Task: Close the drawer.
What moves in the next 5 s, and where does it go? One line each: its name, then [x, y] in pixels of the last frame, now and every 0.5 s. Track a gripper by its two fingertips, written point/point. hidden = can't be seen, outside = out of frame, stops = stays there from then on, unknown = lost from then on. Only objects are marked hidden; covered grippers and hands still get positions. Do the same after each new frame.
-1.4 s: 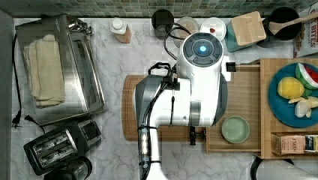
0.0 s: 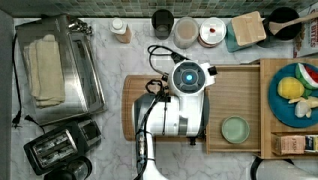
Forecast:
wooden drawer with black handle: [232, 108] [232, 108] [232, 108] [232, 108] [232, 108] [232, 108] [232, 108] [244, 108] [264, 108] [280, 108] [283, 108]
small green bowl: [235, 130] [235, 130] [235, 130] [235, 130] [235, 130] [235, 130] [236, 130] [248, 129] [266, 129] hidden hidden
gripper: [180, 86]/[176, 84] [169, 92]/[165, 91] [168, 88]/[164, 88] [169, 93]/[165, 93] [172, 99]/[168, 99] [175, 100]/[172, 100] [187, 101]/[183, 102] [200, 101]/[195, 101] [220, 103]/[217, 103] [239, 103]/[236, 103] [240, 103]/[236, 103]

